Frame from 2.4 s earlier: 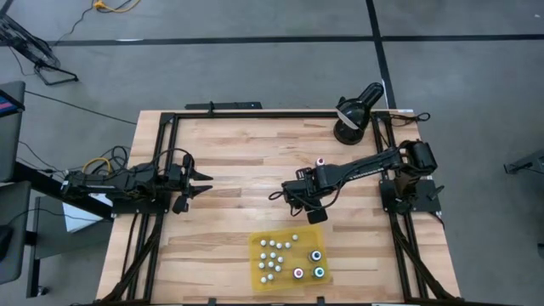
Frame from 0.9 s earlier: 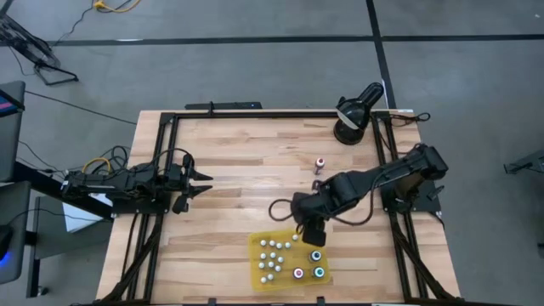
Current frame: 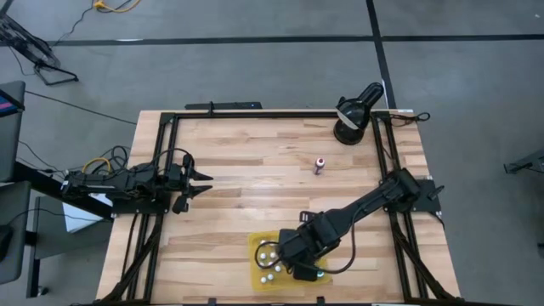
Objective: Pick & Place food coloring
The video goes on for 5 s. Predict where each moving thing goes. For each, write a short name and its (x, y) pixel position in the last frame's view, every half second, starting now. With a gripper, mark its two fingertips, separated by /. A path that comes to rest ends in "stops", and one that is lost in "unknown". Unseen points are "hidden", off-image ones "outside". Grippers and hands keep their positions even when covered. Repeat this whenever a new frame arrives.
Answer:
robot's right gripper: (300, 255)/(301, 246) (298, 260)/(299, 252) (299, 258)/(301, 250) (298, 261)/(301, 251) (298, 263)/(302, 249) (297, 257)/(302, 243) (296, 236)/(301, 222) (293, 197)/(292, 182) (297, 180)/(292, 166) (308, 168)/(307, 155) (315, 169)/(314, 157)

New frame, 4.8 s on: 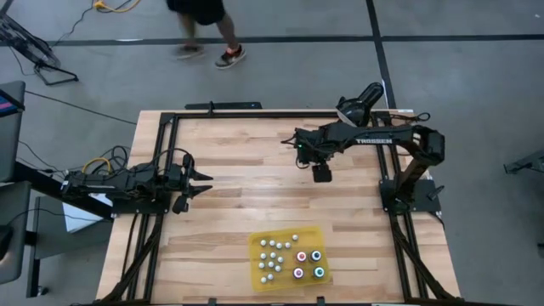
maroon food coloring bottle: hidden hidden hidden hidden (325, 176) (314, 188) hidden hidden hidden hidden hidden
robot's right gripper: (313, 168)/(312, 156) (318, 170)/(319, 159) (318, 167)/(318, 161) (318, 167)/(318, 162) (328, 177)/(327, 170) (322, 188)/(320, 180) (301, 208)/(299, 200) (296, 222)/(296, 214) (302, 230)/(304, 223) (310, 236)/(314, 230) (308, 239)/(313, 234)

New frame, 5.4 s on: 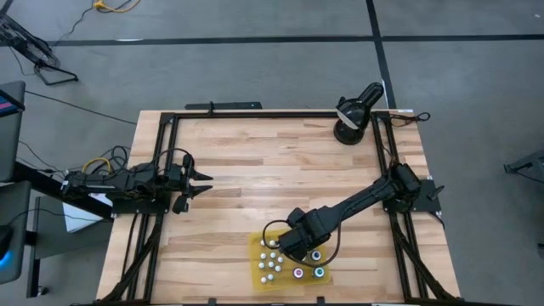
robot's right gripper: (307, 239)/(312, 233) (305, 238)/(312, 232) (306, 239)/(315, 228) (299, 208)/(302, 192) (335, 175)/(334, 158) (357, 160)/(358, 146) (357, 185)/(354, 169) (347, 187)/(345, 171) (341, 191)/(339, 176) stops

